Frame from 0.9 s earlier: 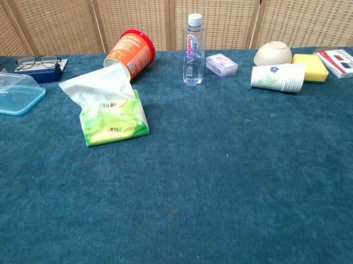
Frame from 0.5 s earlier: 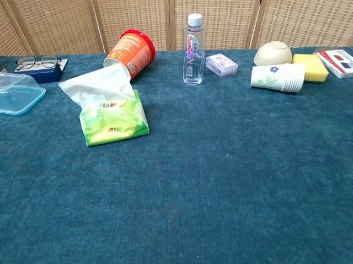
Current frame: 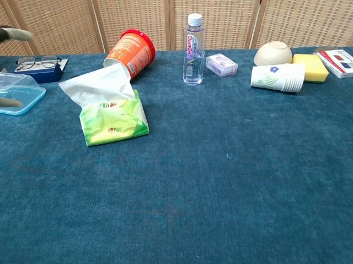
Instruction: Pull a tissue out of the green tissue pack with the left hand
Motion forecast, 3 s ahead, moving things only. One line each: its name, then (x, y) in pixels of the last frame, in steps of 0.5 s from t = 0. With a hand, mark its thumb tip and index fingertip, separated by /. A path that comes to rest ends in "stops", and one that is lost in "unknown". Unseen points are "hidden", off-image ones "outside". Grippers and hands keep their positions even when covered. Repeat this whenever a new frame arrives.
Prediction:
white tissue: (100, 86) (100, 86) (101, 84) (96, 76) (74, 28) (25, 65) (25, 173)
green tissue pack: (114, 118) (114, 118) (114, 117) (109, 114) (98, 109) stops
left robot hand: (20, 104)/(31, 37) (85, 109)/(95, 64) (96, 89)/(100, 70) (88, 68)/(89, 55) outside outside outside

